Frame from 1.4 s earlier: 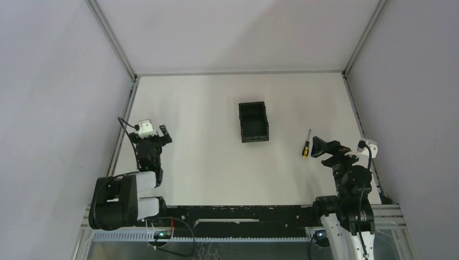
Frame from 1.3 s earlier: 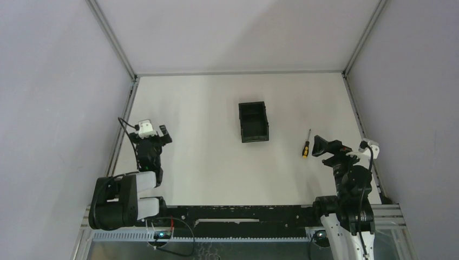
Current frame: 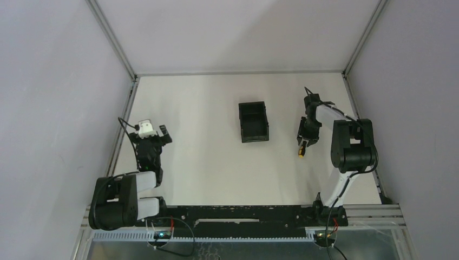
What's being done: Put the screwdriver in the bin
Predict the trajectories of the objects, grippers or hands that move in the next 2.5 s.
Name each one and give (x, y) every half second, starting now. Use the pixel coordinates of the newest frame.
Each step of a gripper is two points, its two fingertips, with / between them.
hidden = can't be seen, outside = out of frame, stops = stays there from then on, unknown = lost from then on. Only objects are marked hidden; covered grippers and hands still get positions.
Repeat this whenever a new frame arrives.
black and yellow screwdriver: (303, 146) (310, 129) (316, 114) (268, 112) (253, 125) (252, 129)
right gripper: (299, 144)/(308, 146) (308, 127)/(312, 129) (313, 112)/(318, 113) (266, 110)/(270, 109) (250, 123)/(255, 122) (246, 127)/(255, 125)

